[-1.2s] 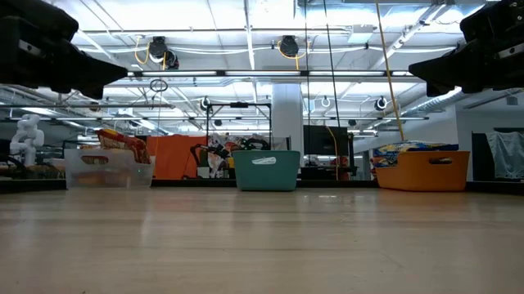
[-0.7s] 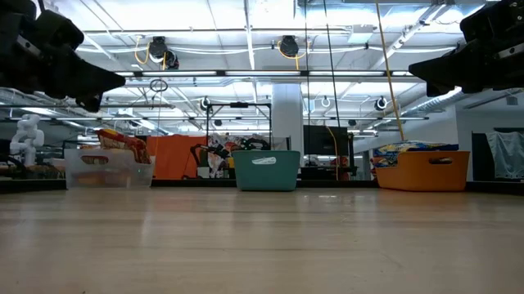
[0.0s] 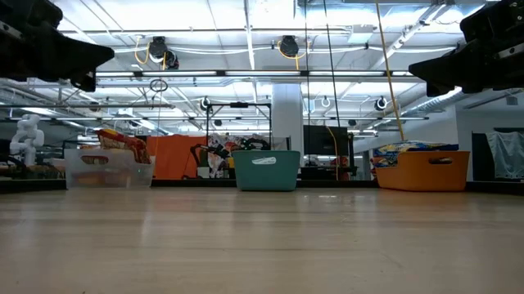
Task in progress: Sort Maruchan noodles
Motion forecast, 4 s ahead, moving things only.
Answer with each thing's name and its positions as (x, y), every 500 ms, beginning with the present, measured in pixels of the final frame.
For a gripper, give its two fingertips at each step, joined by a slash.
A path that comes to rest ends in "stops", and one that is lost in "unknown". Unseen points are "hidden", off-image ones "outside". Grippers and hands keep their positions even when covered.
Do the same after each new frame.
robot's left gripper: (112, 54)/(111, 54) (121, 57)/(121, 57) (122, 67)/(122, 67) stops

